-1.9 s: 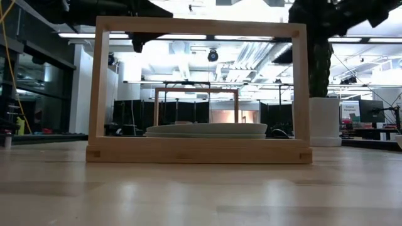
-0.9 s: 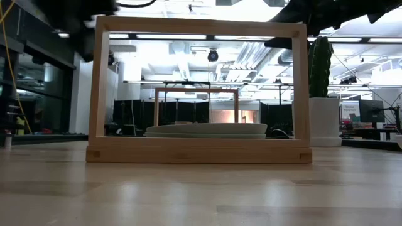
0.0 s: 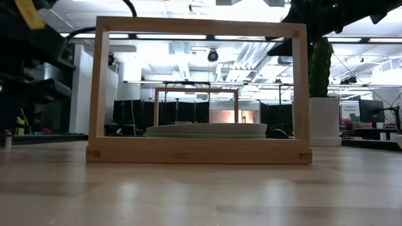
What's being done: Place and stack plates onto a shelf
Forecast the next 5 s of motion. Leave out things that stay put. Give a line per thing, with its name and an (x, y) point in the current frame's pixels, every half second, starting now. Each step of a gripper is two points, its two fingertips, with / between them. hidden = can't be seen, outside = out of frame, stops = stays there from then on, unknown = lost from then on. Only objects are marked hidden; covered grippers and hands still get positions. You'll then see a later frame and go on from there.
pink plate: hidden hidden hidden hidden (205, 26) (203, 64) (200, 110) (198, 119) (198, 125) (203, 124) (200, 128)
robot's left gripper: outside outside outside outside (172, 35)/(172, 35) (168, 97)/(168, 97) (167, 112)/(167, 112) (166, 117)/(167, 117) (163, 120)/(169, 116) (175, 112)/(185, 103) (166, 111)/(176, 103)

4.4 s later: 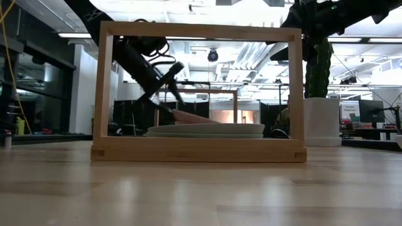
robot's left gripper: (173, 114)/(183, 106) (168, 115)/(178, 108) (174, 44)/(177, 34) (156, 35)/(156, 35) stops
robot's right gripper: (266, 44)/(270, 58) (266, 44)/(270, 58) (261, 91)/(264, 94) (262, 122)/(262, 122) (244, 131)/(244, 131) (251, 127)/(251, 127) (264, 72)/(264, 72) (267, 37)/(267, 37) (329, 28)/(327, 46) outside outside

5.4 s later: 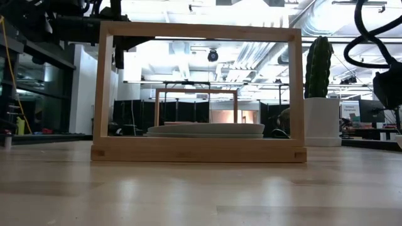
beige plate: hidden hidden hidden hidden (211, 66) (208, 88) (204, 110) (204, 117) (205, 120) stops
robot's left gripper: (155, 36)/(155, 36) (155, 36)/(155, 36) (155, 36)/(155, 36) (155, 24)/(155, 24) outside outside outside outside outside (158, 1)/(158, 1) (130, 24)/(130, 24)
robot's right gripper: outside outside outside (252, 16)/(252, 16) (249, 94)/(249, 94) (250, 109)/(250, 109) (243, 116)/(244, 116) (241, 99)/(252, 110) (292, 74)/(295, 82) (291, 51)/(291, 51) (288, 28)/(288, 28)

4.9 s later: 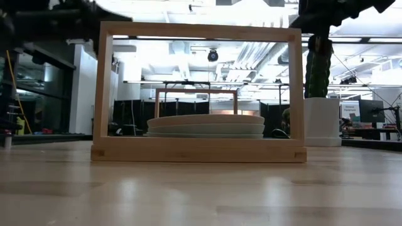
robot's left gripper: (134, 19)/(134, 19) (120, 33)/(120, 33) (119, 32)/(119, 31) (119, 32)/(119, 32) (119, 31)/(119, 31) (119, 31)/(119, 31) (119, 31)/(119, 31) (119, 33)/(119, 33) (110, 31)/(110, 31) (104, 53)/(104, 53) (103, 53)/(103, 53)
robot's right gripper: (288, 31)/(288, 31) (294, 19)/(294, 19) (314, 7)/(314, 7) (336, 1)/(336, 1) (332, 12)/(332, 12) (328, 37)/(328, 37) (330, 52)/(330, 52) (326, 57)/(326, 57) stops

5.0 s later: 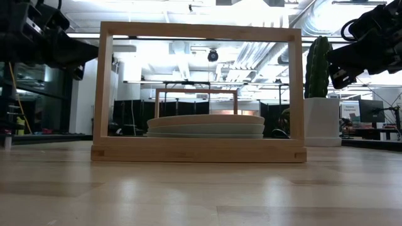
robot's right gripper: (326, 57)/(326, 57) (326, 57)/(326, 57) (323, 50)/(323, 50) (319, 52)/(319, 52) stops

